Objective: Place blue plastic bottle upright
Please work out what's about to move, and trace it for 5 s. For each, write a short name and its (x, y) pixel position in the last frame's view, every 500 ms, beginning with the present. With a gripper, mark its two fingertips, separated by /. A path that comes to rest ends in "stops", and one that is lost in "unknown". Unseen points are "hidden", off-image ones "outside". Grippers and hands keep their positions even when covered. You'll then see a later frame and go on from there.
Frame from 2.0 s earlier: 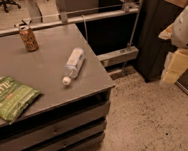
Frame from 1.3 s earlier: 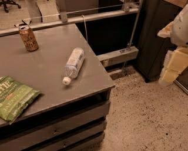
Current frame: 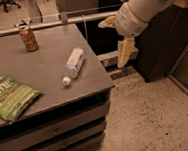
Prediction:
clear plastic bottle with blue label: (74, 65) (74, 65) (74, 65) (74, 65) (74, 65) (74, 65) (74, 65) (74, 65) (72, 64) (70, 63) (67, 53)
robot gripper: (98, 26)/(120, 67) (91, 28)/(115, 66) (84, 30)/(110, 66) (74, 38)/(104, 67) (63, 45)/(98, 68) (57, 51)/(93, 69) (50, 56)/(89, 69) (50, 59)/(86, 69) (54, 60)/(81, 69) (58, 61)/(76, 68) (58, 50)/(72, 60)

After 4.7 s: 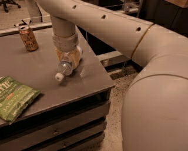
clear plastic bottle with blue label: (70, 63) (66, 48) (62, 37) (58, 36) (59, 33) (60, 31) (58, 33) (58, 33) (62, 35) (66, 38) (69, 42)
robot gripper: (60, 61)/(75, 68) (57, 45)/(71, 56) (55, 31)/(65, 45) (53, 28)/(58, 45) (55, 24)/(58, 42) (57, 22)/(58, 40) (55, 25)/(55, 43) (58, 26)/(54, 42) (61, 29)/(57, 43) (66, 33)/(60, 45) (69, 37)/(64, 48)

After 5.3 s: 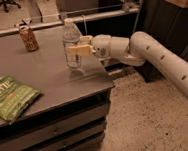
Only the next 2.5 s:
clear plastic bottle with blue label: (72, 45) (74, 47) (73, 47) stops
robot gripper: (72, 40)/(68, 50) (74, 42)/(69, 53) (73, 42)/(68, 52) (71, 42)/(67, 52) (73, 38)/(67, 59) (75, 34)/(68, 66)

